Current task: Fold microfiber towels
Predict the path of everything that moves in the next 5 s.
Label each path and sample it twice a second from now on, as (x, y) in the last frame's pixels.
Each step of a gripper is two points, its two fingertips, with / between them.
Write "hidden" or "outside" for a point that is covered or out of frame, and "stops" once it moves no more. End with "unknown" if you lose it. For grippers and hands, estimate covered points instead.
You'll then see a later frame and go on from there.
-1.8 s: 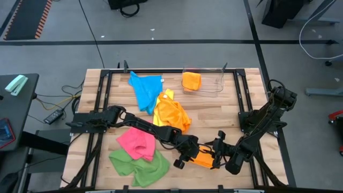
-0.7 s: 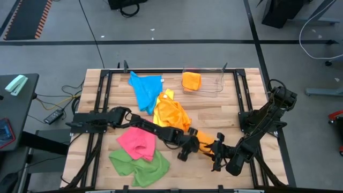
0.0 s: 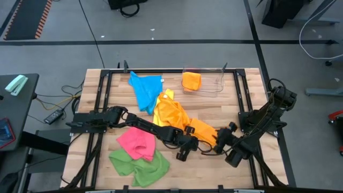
orange microfiber towel: (204, 134) (203, 135) (200, 149) stops
robot's left gripper: (193, 144)/(193, 146) (187, 147)/(187, 148) (187, 145)/(187, 145) (197, 150)/(197, 150) (199, 142)/(199, 142) (197, 141)/(197, 142) (196, 142)/(196, 143) (197, 150)/(197, 151) (196, 163)/(192, 167) (197, 164)/(191, 168) (198, 163)/(194, 166)
robot's right gripper: (212, 134)/(216, 130) (215, 136)/(218, 132) (208, 158)/(209, 153) (204, 156)/(205, 150) (203, 160)/(203, 154) (200, 161)/(200, 156) (201, 162)/(201, 155) (203, 161)/(203, 155) (207, 158)/(207, 152) stops

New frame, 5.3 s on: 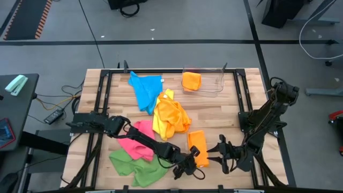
orange microfiber towel: (198, 149) (191, 160) (189, 161) (189, 162) (187, 160) (187, 162) (186, 163) (189, 167) (203, 174) (207, 175) (202, 173)
robot's left gripper: (195, 165)/(195, 165) (185, 176)/(184, 177) (185, 176)/(185, 177) (188, 177)/(188, 178) (187, 176)/(187, 177) (187, 177)/(187, 177) (188, 179)/(188, 179) (185, 175)/(184, 180) (193, 171)/(192, 175) stops
robot's right gripper: (207, 158)/(207, 152) (197, 162)/(196, 156) (194, 171)/(192, 165) (200, 179)/(198, 172) (192, 183)/(190, 174) (192, 182)/(191, 172) (192, 176)/(191, 172) (199, 178)/(199, 177) (217, 186)/(217, 185) (220, 186)/(219, 186) (214, 186)/(214, 185)

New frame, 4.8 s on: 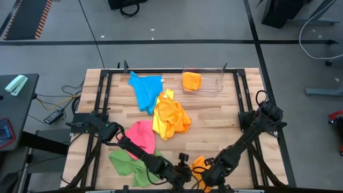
orange microfiber towel: (203, 173) (202, 172) (202, 172) (200, 169) (199, 169) (197, 169) (196, 169) stops
robot's left gripper: (192, 171)/(192, 173) (195, 172)/(194, 174) (194, 168)/(194, 168) (193, 168)/(193, 169) (192, 170)/(192, 170) (192, 169)/(192, 170) (192, 169)/(192, 169) (191, 169)/(191, 169) (186, 168)/(185, 170) (196, 168)/(196, 172) (192, 166)/(192, 175)
robot's right gripper: (215, 185)/(215, 185) (213, 185)/(213, 184) (212, 184)/(212, 184) (208, 176)/(208, 176) (205, 173)/(205, 172) (199, 167)/(199, 166) (196, 163)/(195, 162) (196, 164)/(193, 157) stops

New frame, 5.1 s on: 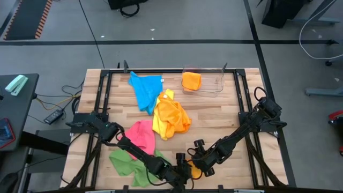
orange microfiber towel: (194, 168) (197, 167) (198, 166) (198, 166) (198, 165) (198, 166) (199, 166) (198, 166) (198, 164) (197, 163) (197, 161)
robot's left gripper: (192, 166)/(192, 175) (191, 168)/(190, 176) (191, 169)/(191, 176) (191, 169)/(191, 176) (191, 169)/(191, 176) (193, 171)/(192, 179) (193, 171)/(189, 179) (192, 168)/(187, 175) (194, 161)/(191, 167) (191, 159)/(188, 165) (189, 157)/(186, 163)
robot's right gripper: (197, 164)/(194, 156) (196, 163)/(193, 154) (198, 174)/(194, 165) (198, 174)/(194, 163) (200, 173)/(196, 161) (200, 174)/(196, 161) (203, 169)/(199, 156) (201, 168)/(199, 155) (201, 168)/(199, 155) (201, 172)/(197, 159) (197, 167)/(195, 156)

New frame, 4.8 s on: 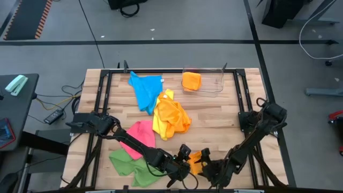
orange microfiber towel: (197, 162) (197, 158) (197, 154) (197, 151) (196, 151) (196, 150) (197, 150) (199, 151) (199, 154) (196, 159) (197, 157)
robot's left gripper: (190, 158)/(187, 164) (188, 156)/(185, 161) (189, 154)/(186, 161) (194, 151)/(188, 159) (194, 148)/(187, 155) (192, 148)/(188, 152) (191, 152)/(191, 152) (194, 153)/(194, 154) (196, 156)/(195, 156) (195, 161)/(195, 162) (196, 154)/(194, 162)
robot's right gripper: (198, 173)/(195, 162) (196, 160)/(194, 150) (200, 160)/(198, 149) (205, 164)/(203, 152) (205, 166)/(204, 153) (203, 166)/(202, 154) (202, 169)/(200, 158) (201, 164)/(200, 153) (198, 158)/(197, 148) (197, 158)/(197, 153) (200, 155)/(200, 153)

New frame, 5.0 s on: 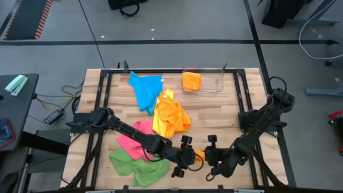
orange microfiber towel: (197, 157) (198, 153) (199, 149) (200, 148) (201, 147) (201, 146) (204, 134) (200, 106) (196, 87) (196, 84) (197, 81)
robot's left gripper: (196, 154)/(194, 162) (199, 146)/(199, 158) (201, 145)/(201, 156) (198, 144)/(198, 154) (198, 149)/(197, 154) (198, 149)/(198, 150) (197, 132)/(197, 133) (194, 105)/(194, 106) (189, 88)/(189, 88) (192, 79)/(192, 80) (192, 82)/(192, 82)
robot's right gripper: (200, 155)/(200, 153) (200, 152)/(200, 150) (201, 150)/(201, 148) (200, 150)/(201, 148) (202, 152)/(202, 150) (204, 154)/(204, 150) (213, 138)/(214, 131) (214, 124)/(217, 117) (215, 117)/(217, 110) (212, 115)/(215, 109) (212, 115)/(215, 109)

